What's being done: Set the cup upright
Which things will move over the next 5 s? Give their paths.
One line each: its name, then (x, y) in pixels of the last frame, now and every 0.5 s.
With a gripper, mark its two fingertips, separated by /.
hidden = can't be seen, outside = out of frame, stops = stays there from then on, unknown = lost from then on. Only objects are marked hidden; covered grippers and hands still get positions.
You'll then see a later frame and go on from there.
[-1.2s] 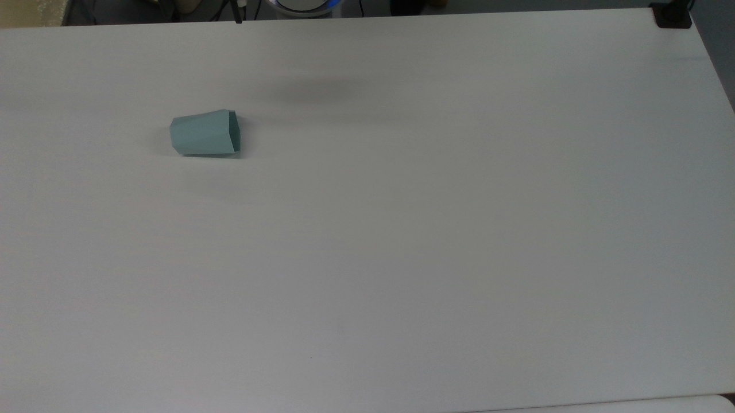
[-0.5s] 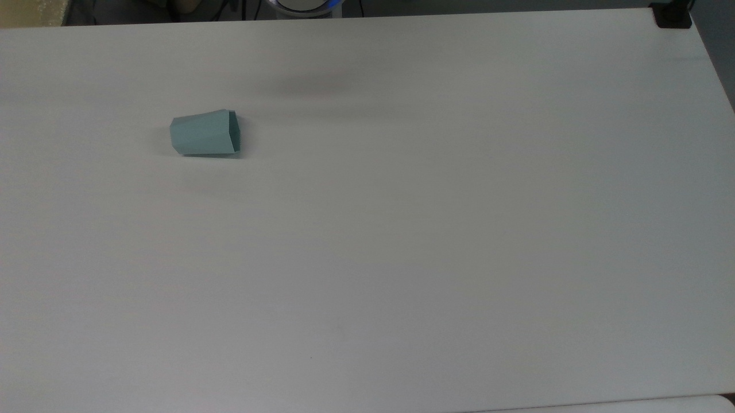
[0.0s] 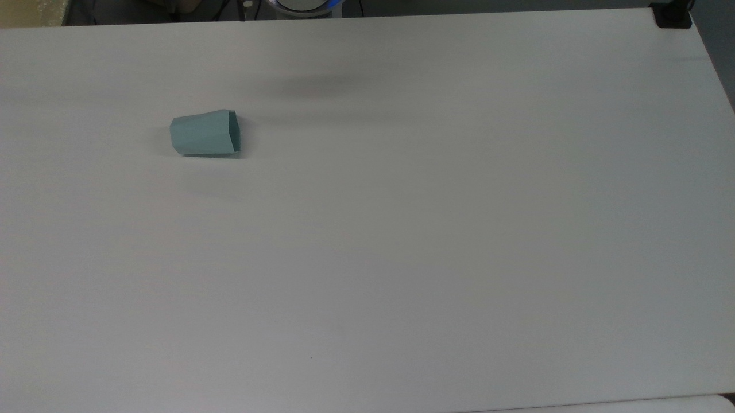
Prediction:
teal hexagonal cup: (207, 133) (207, 133) (207, 133) (207, 133) (207, 133) (207, 133) (207, 133) (206, 135) (204, 137) (205, 127) (223, 110)
black robot gripper: outside (203, 24)/(266, 49) (232, 61)/(288, 86) (243, 91)/(289, 117) (225, 100)/(267, 127) (212, 108)/(252, 133) (197, 116)/(234, 134) (196, 122)/(218, 132) (196, 126)/(205, 132) (189, 115)/(198, 120) (198, 97)/(206, 101)

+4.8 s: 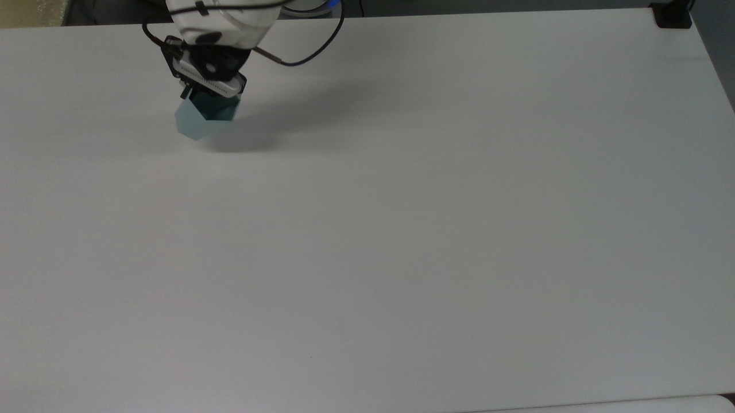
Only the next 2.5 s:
teal hexagonal cup: (207, 111) (258, 108) (290, 126) (308, 145) (306, 151) (305, 153)
black robot gripper: (183, 96)/(192, 101) (231, 97)/(237, 100) (261, 118)/(267, 121) (282, 138)/(287, 140) (274, 135)/(297, 143) (260, 124)/(304, 137)

